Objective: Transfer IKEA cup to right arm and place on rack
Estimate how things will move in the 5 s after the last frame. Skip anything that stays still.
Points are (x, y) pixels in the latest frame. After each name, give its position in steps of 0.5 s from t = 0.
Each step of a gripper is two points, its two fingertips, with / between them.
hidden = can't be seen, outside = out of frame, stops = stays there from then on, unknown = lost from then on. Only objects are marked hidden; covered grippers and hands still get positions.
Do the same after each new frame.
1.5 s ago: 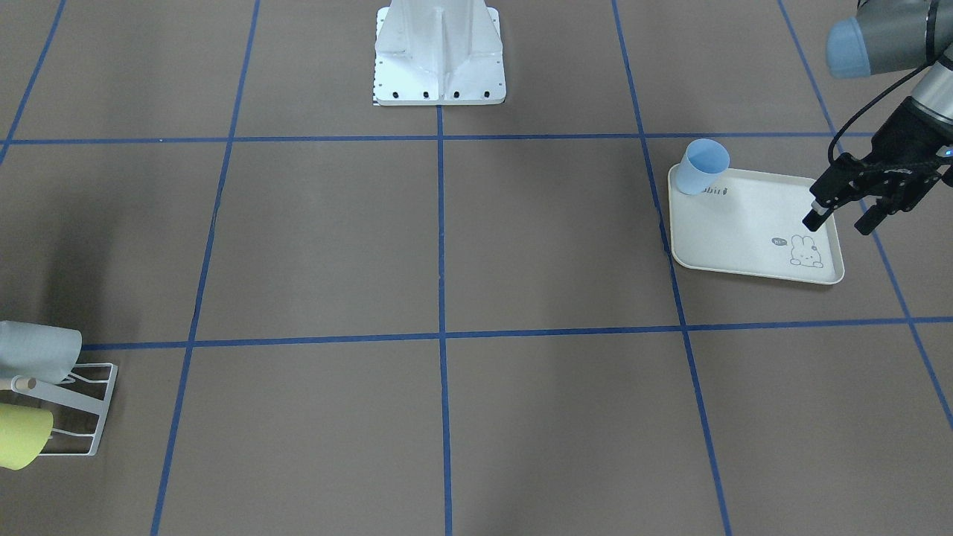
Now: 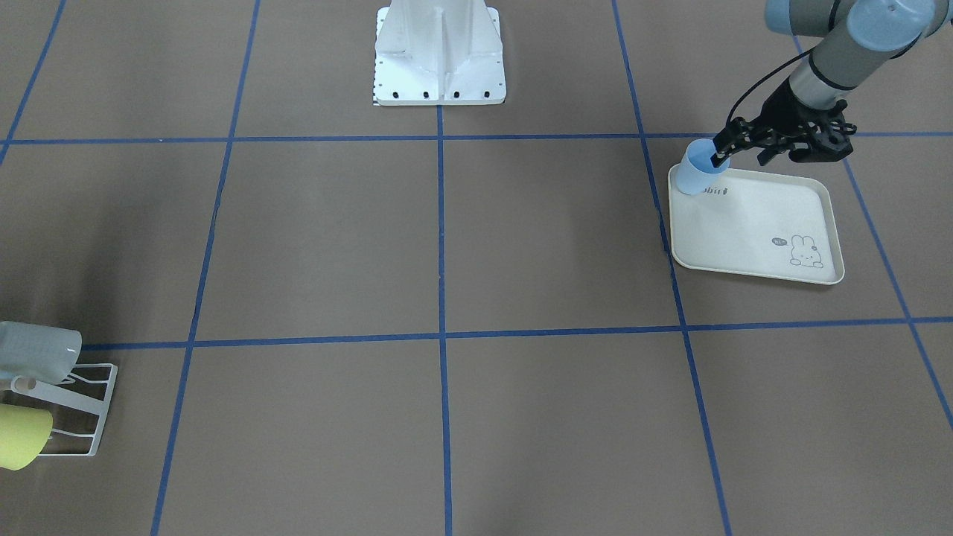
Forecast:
light blue plastic cup: (700, 165) (699, 164) (697, 163) (657, 160) (604, 157) (554, 144) (510, 101) (478, 62) (453, 33) (427, 13) (416, 6)
robot's left gripper: (759, 163)/(716, 164) (744, 156)/(705, 157) (721, 158)/(717, 158) (712, 161)/(710, 161) (637, 169)/(635, 169) (575, 148)/(574, 147) (517, 103)/(517, 102) (491, 68)/(491, 67) (462, 32)/(462, 31) (441, 12)/(441, 11) (428, 3)/(428, 2)
robot's right gripper: outside outside outside (14, 273)/outside (158, 240)/(115, 250) (269, 174)/(238, 200) (349, 92)/(333, 135) (354, 33)/(356, 88) (379, 5)/(380, 65) outside/(389, 54) outside/(394, 42)

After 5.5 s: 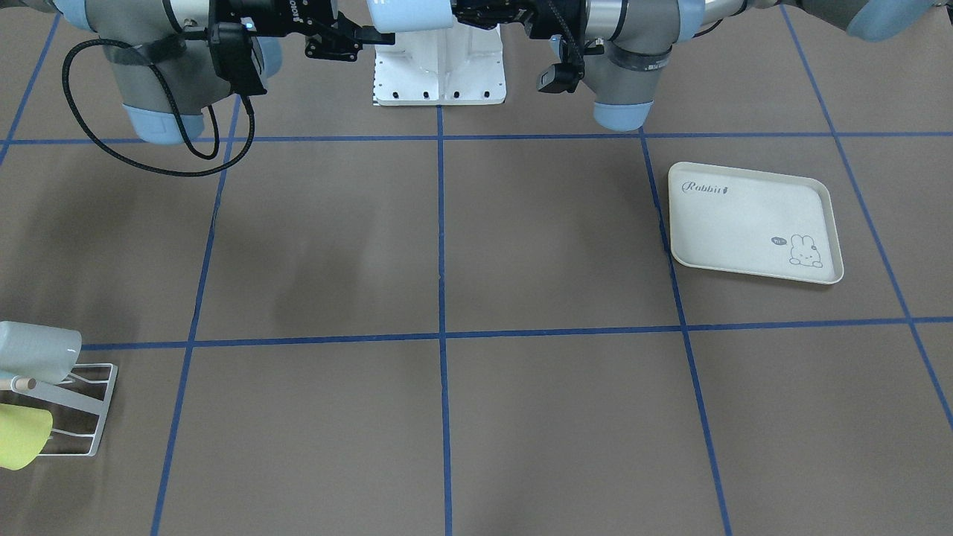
light blue plastic cup: (410, 3) (369, 46) (328, 88) (287, 131) hidden hidden hidden hidden hidden hidden hidden
robot's left gripper: (423, 2)/(423, 0) outside (452, 48)/(464, 20) (519, 138)/(517, 104) (662, 227)/(641, 200) (852, 278)/(808, 261) outside/(931, 261) outside outside stops
robot's right gripper: outside/(396, 36) outside/(397, 26) outside/(381, 35) (279, 109)/(275, 154) (125, 252)/(96, 278) outside outside outside outside outside outside

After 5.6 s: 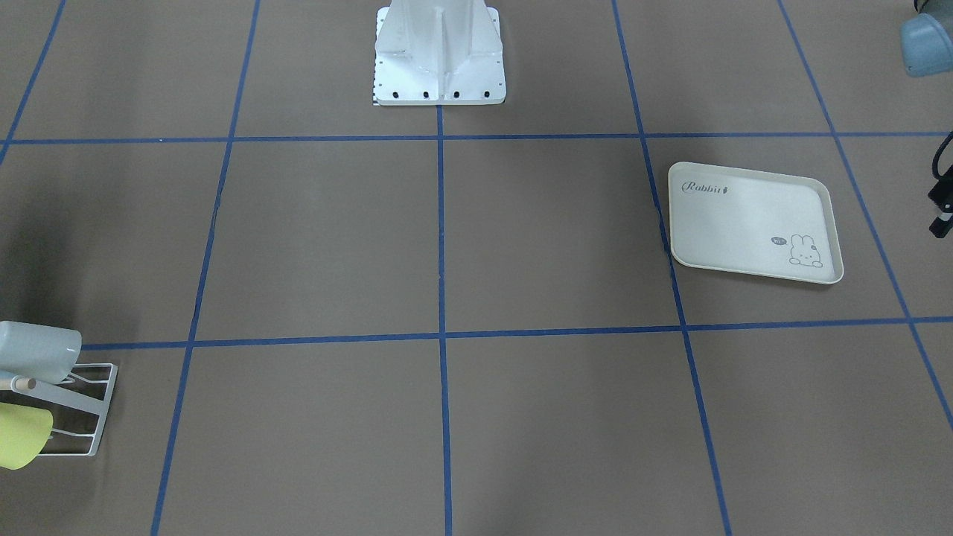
robot's left gripper: outside/(939, 235) outside outside outside stops

